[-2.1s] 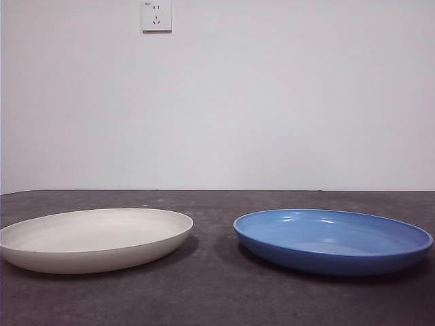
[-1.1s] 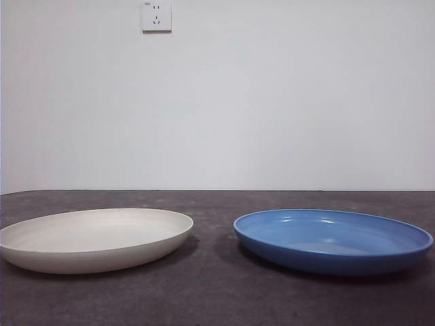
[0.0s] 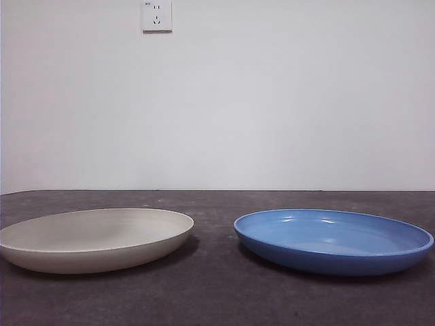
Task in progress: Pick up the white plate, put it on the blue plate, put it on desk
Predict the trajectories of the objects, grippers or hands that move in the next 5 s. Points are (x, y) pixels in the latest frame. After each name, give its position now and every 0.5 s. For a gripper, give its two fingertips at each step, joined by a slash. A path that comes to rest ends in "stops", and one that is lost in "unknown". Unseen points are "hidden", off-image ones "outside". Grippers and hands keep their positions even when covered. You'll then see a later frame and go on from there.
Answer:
left gripper: outside outside outside outside outside (64, 80)/(0, 112) (63, 150)/(0, 183) (75, 190)/(0, 220) (70, 207)/(6, 230) (51, 225)/(18, 232) (28, 238)/(20, 239)

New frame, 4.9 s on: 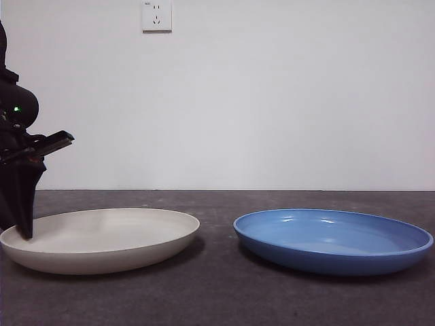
white plate: (100, 241) (103, 236) (142, 172) (229, 161) (293, 165) (333, 195) (336, 218) (335, 229) (332, 232) stops
left gripper: (29, 238)/(20, 239) (27, 236)/(20, 237) (68, 173)/(59, 175) (141, 162)/(132, 165) (199, 165)/(193, 171) (238, 186)/(233, 194) (242, 201)/(236, 207) (241, 212)/(235, 218) (258, 212)/(227, 222) (273, 193)/(218, 213) (273, 142)/(205, 166)

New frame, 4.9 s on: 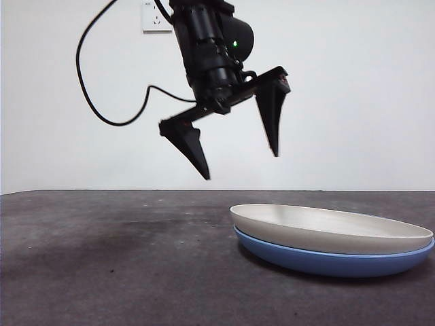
left gripper: (277, 156)/(208, 179) (251, 64)/(188, 92) outside outside outside outside outside outside outside outside outside
right gripper: outside outside outside outside outside (392, 54)/(434, 77) (385, 154)/(434, 177) (368, 189)/(434, 212) (367, 208)/(425, 227) (374, 226)/(413, 238) (386, 237)/(403, 239)

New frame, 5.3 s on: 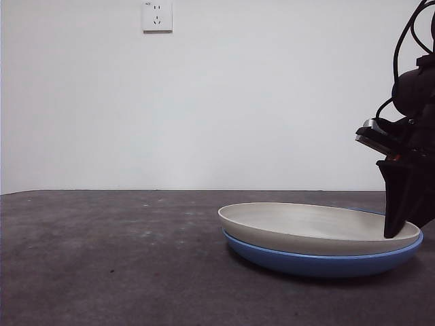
white plate: (319, 231) (317, 209) (270, 170) (222, 177) (206, 211) (209, 232) stops
blue plate: (322, 242) (321, 219) (272, 181) (225, 189) (210, 222) (213, 242) (214, 245) stops
right gripper: (389, 238)/(401, 239) (388, 205)/(401, 207) (342, 166)/(355, 171) (297, 176)/(311, 180) (284, 210)/(298, 211) (286, 231)/(301, 230) (278, 221)/(315, 237) (303, 137)/(364, 164) outside outside outside

